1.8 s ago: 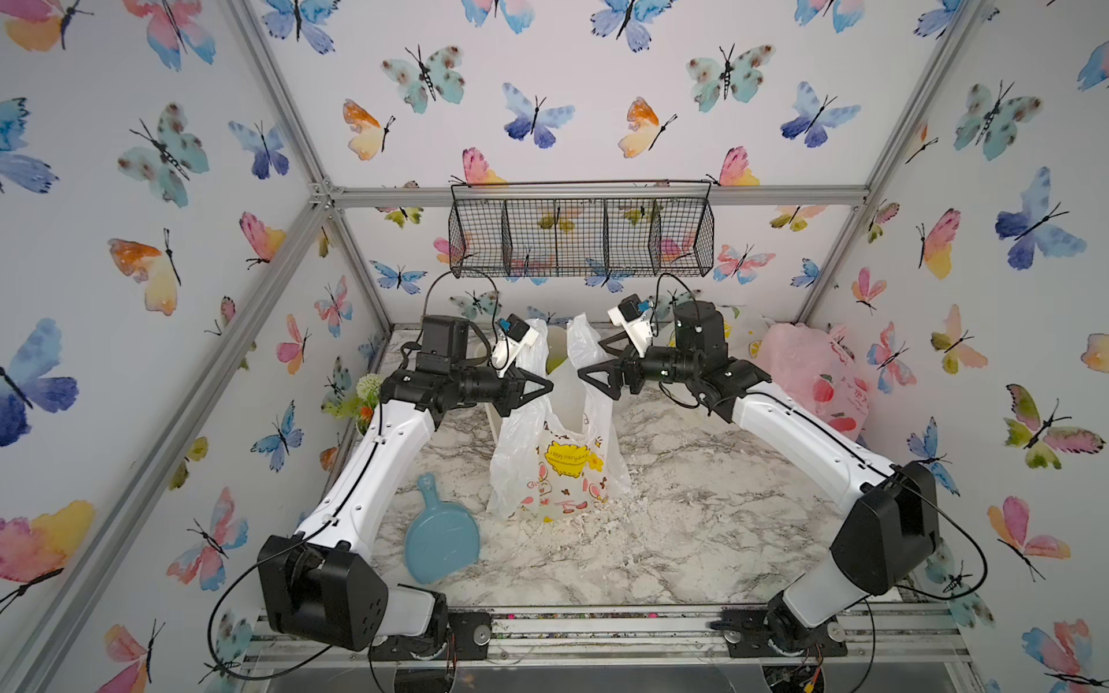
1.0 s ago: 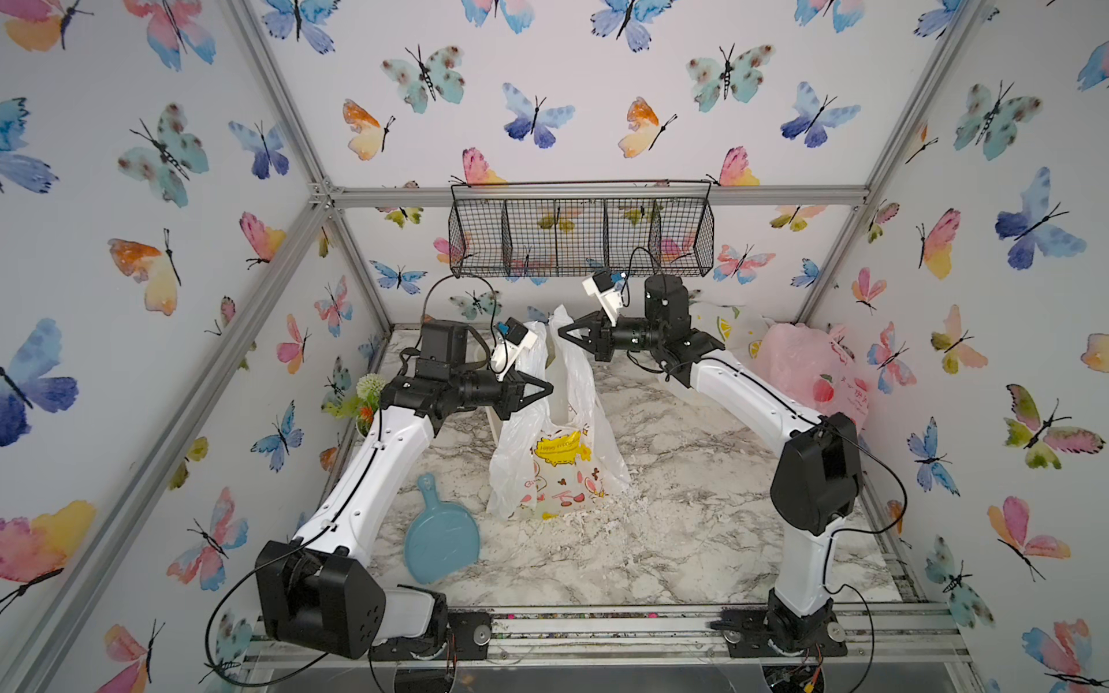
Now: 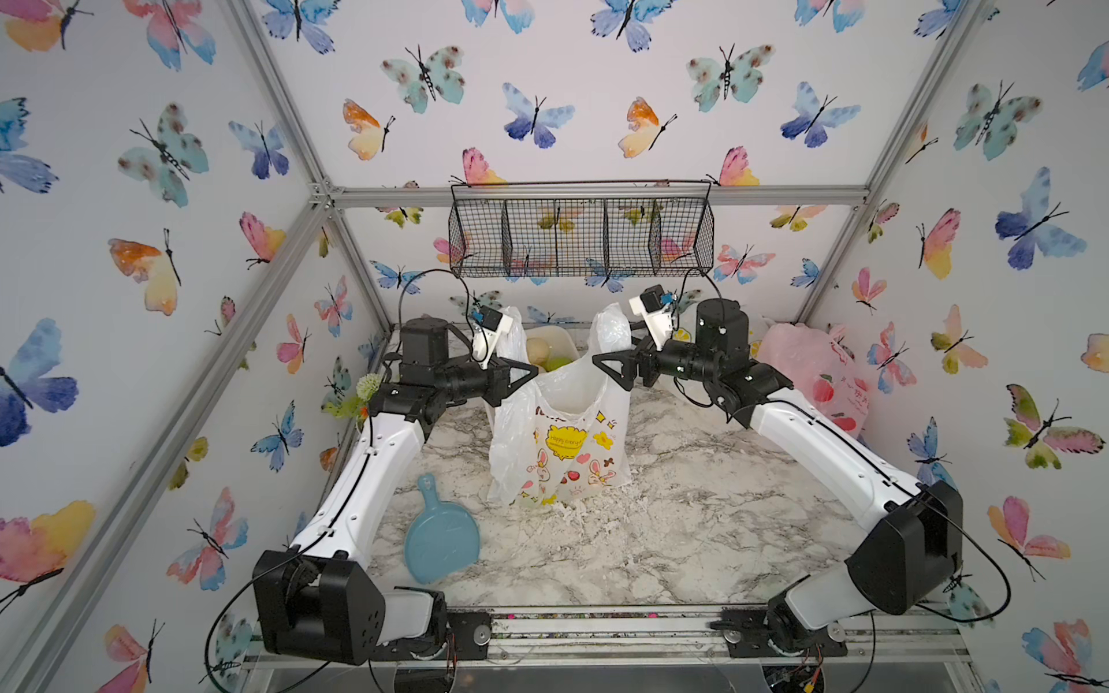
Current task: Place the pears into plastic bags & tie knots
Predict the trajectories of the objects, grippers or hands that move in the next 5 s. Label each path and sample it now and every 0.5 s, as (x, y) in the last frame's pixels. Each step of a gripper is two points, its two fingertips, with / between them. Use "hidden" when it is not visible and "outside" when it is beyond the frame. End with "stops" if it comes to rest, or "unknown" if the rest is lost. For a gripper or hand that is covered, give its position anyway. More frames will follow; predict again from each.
white plastic bag with yellow and red print: (560, 426) (559, 430) (558, 433) (561, 441) (565, 448) (568, 456) stops
left gripper: (539, 367)/(537, 372) (543, 372)/(542, 378) (548, 378)/(546, 383) (551, 386)/(549, 392) (554, 395)/(553, 400) (558, 404)/(556, 409) (560, 392)/(556, 397) stops
right gripper: (593, 357)/(593, 362) (583, 356)/(583, 361) (574, 355)/(574, 360) (571, 367)/(571, 372) (568, 379)/(568, 385) (565, 392)/(565, 397) (548, 400)/(549, 405) (580, 364)/(568, 392) (554, 345)/(542, 366) (544, 360)/(544, 367) (548, 379)/(548, 386)

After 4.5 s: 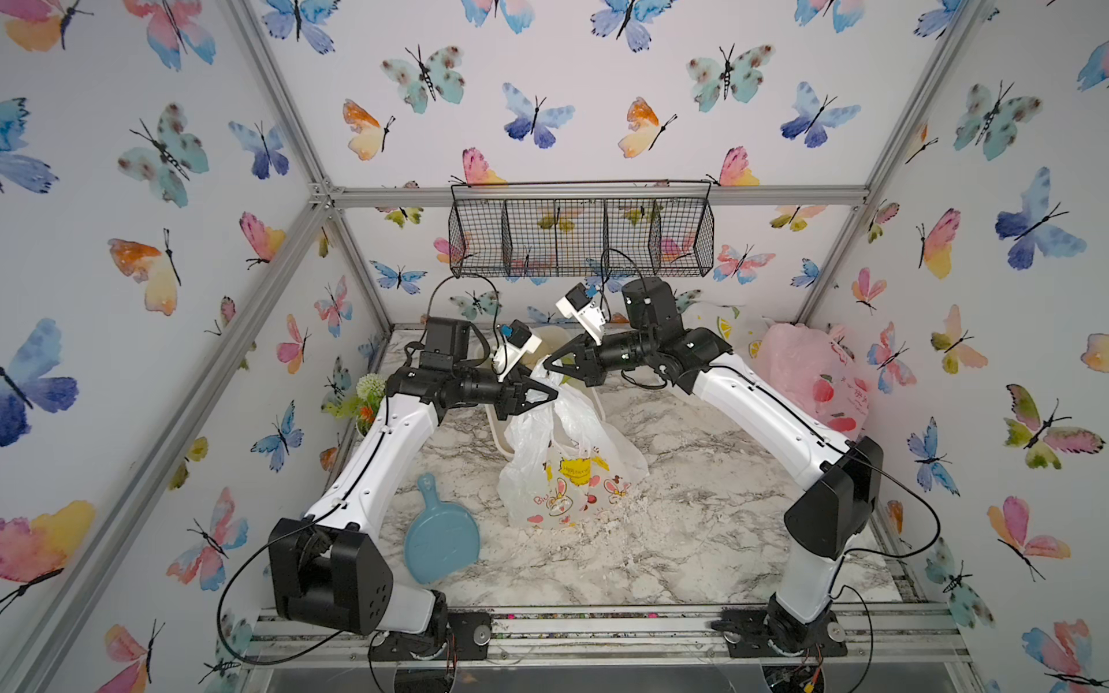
left gripper: (558, 392)/(558, 397) (552, 391)/(554, 400) (545, 390)/(550, 403) (539, 390)/(546, 405) (550, 407)/(551, 416) (560, 418)/(557, 423) (564, 412)/(561, 417) (565, 404)/(563, 409) stops
right gripper: (544, 360)/(544, 367) (548, 379)/(548, 386) (552, 398)/(552, 404) (556, 418)/(556, 423) (558, 420)/(558, 425) (561, 421)/(561, 426) (561, 420)/(561, 426) (566, 419)/(563, 429) (575, 416)/(568, 432) (574, 409)/(573, 416) (571, 413)/(571, 418)

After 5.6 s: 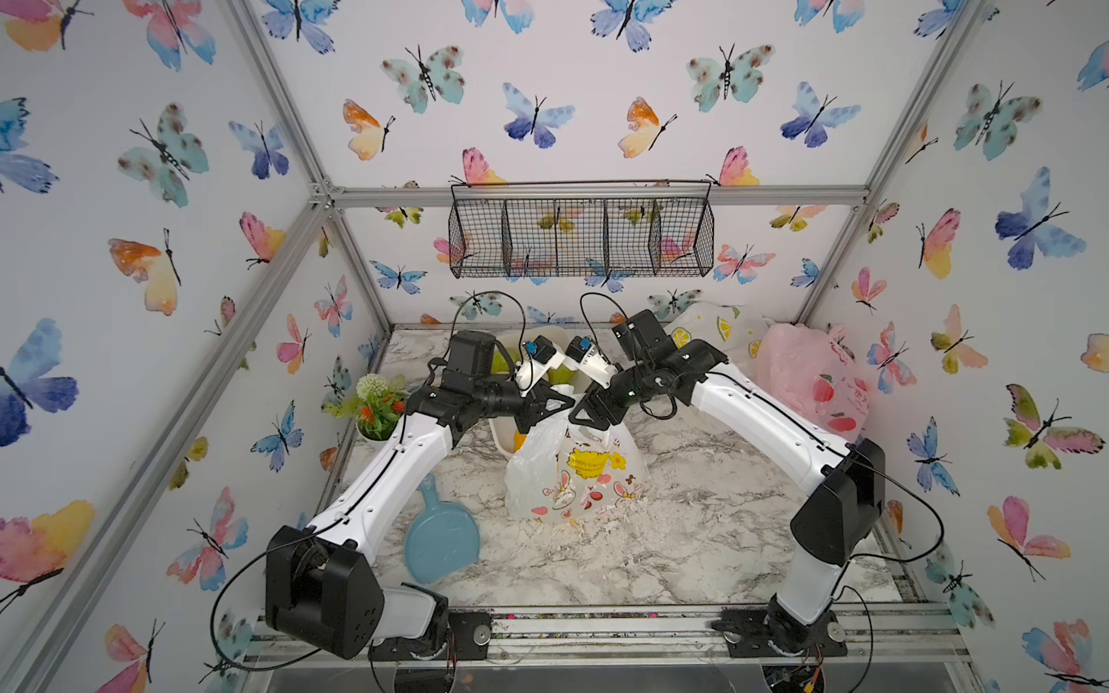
white plastic bag with yellow and red print: (572, 461) (574, 464) (576, 468) (579, 471) (593, 470) (591, 475) (588, 480) (584, 483) stops
left gripper: (575, 400)/(574, 405) (578, 413)/(576, 419) (581, 427)/(578, 432) (584, 440)/(580, 445) (622, 464)/(620, 470) (603, 445)/(609, 459) (585, 428)/(595, 448) (574, 421)/(575, 434) (577, 429)/(578, 441) (548, 417)/(559, 431) (538, 411)/(551, 427)
right gripper: (570, 414)/(570, 421) (578, 413)/(578, 421) (585, 413)/(586, 421) (593, 412)/(594, 421) (608, 393)/(608, 402) (606, 397)/(611, 410) (602, 401)/(611, 417) (590, 405)/(600, 421) (578, 406)/(597, 420) stops

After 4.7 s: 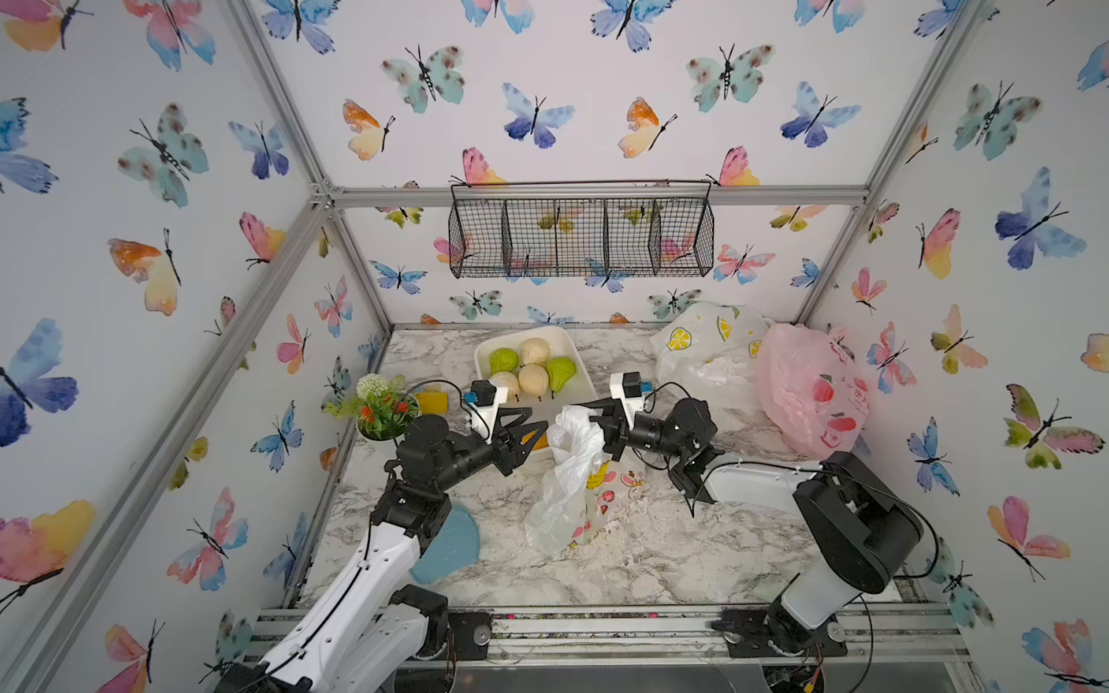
left gripper: (532, 409)/(548, 424) (543, 413)/(553, 429) (553, 417)/(558, 434) (559, 421)/(560, 434) (556, 419)/(556, 427) (553, 411)/(553, 418) (555, 412)/(555, 418) (557, 413)/(557, 419) (557, 413)/(557, 419) (551, 411)/(551, 416) (544, 435)/(542, 440)
right gripper: (577, 405)/(593, 419) (578, 408)/(591, 421) (580, 411)/(589, 423) (584, 411)/(588, 424) (601, 409)/(592, 422) (607, 419)/(595, 429) (599, 425)/(591, 435) (592, 432)/(587, 441) (587, 436)/(586, 444) (596, 433)/(594, 438) (631, 461)/(632, 468)

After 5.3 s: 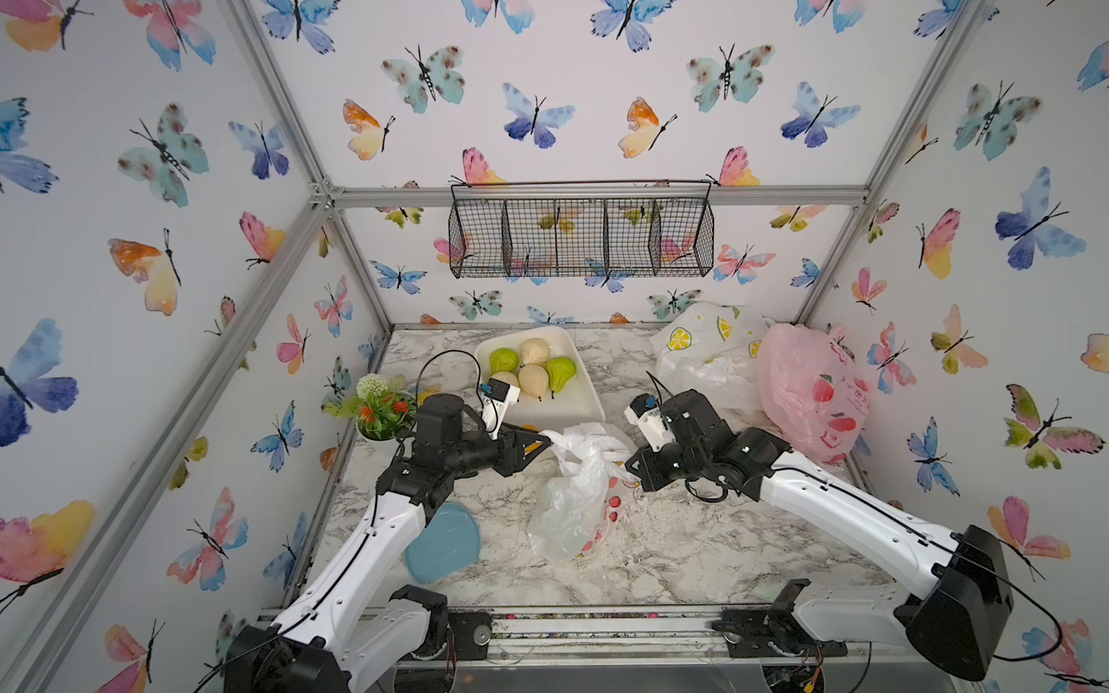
white plastic bag with yellow and red print: (582, 490) (582, 490) (582, 490) (582, 489) (583, 487) (584, 485) (583, 487) (581, 490) (579, 493) (609, 486) (689, 471)
left gripper: (551, 438)/(551, 444) (553, 435)/(551, 440) (556, 430)/(554, 435) (551, 428)/(551, 433) (550, 437)/(550, 442) (549, 445)/(549, 450) (528, 435)/(528, 446) (503, 419)/(503, 438) (477, 403)/(477, 430) (466, 391)/(467, 421) (484, 381)/(482, 409)
right gripper: (626, 461)/(627, 468) (620, 459)/(622, 466) (620, 461)/(622, 466) (624, 461)/(626, 466) (636, 459)/(637, 465) (649, 458)/(649, 464) (625, 460)/(628, 472) (591, 464)/(600, 481) (558, 467)/(571, 490) (599, 465)/(611, 484) (684, 441)/(696, 453)

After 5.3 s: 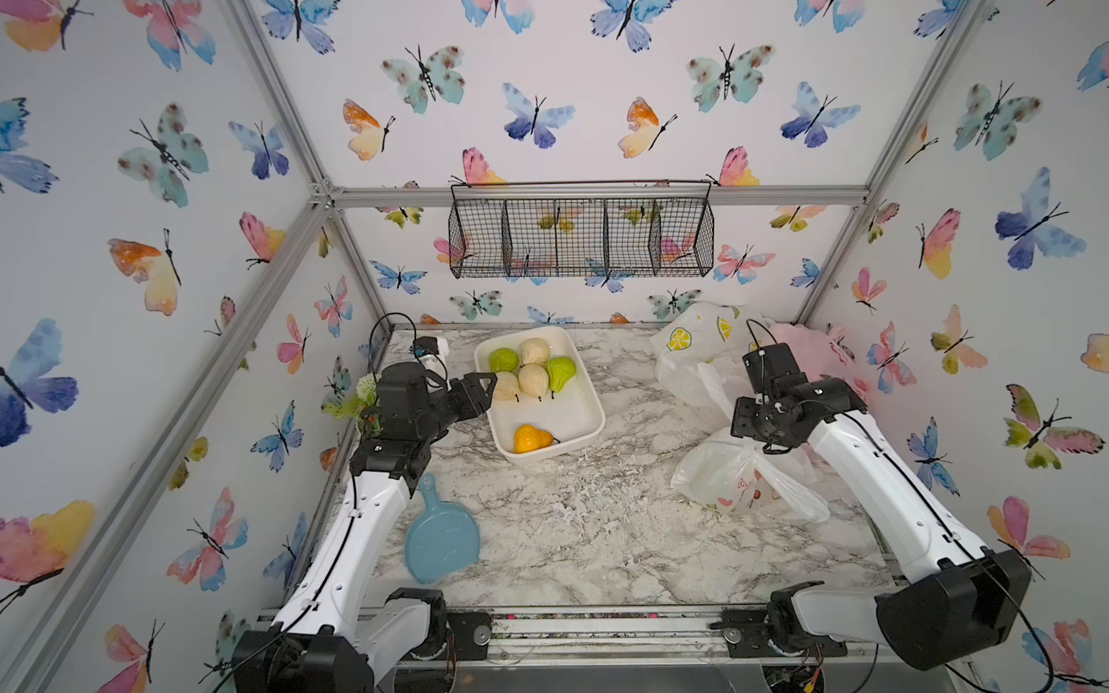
pink plastic bag with fruit print: (809, 388) (804, 391) (802, 392) (802, 393) (751, 362) (684, 367) (605, 428) (605, 439) (606, 463) stops
left gripper: (496, 374)/(490, 402) (533, 385)/(523, 412) (550, 394)/(538, 418) (553, 400)/(542, 423) (559, 383)/(547, 408) (559, 380)/(549, 402) (550, 404)/(548, 412) (559, 416)/(557, 423) (569, 431)/(565, 440) (557, 435)/(549, 446) (554, 447)/(544, 463)
right gripper: (735, 426)/(747, 435) (745, 385)/(759, 395) (746, 365)/(762, 375) (742, 359)/(757, 367) (717, 350)/(731, 376) (670, 380)/(681, 407) (600, 464)/(597, 472) (597, 442)/(589, 461) (588, 395)/(594, 415) (574, 402)/(570, 423) (567, 404)/(561, 423)

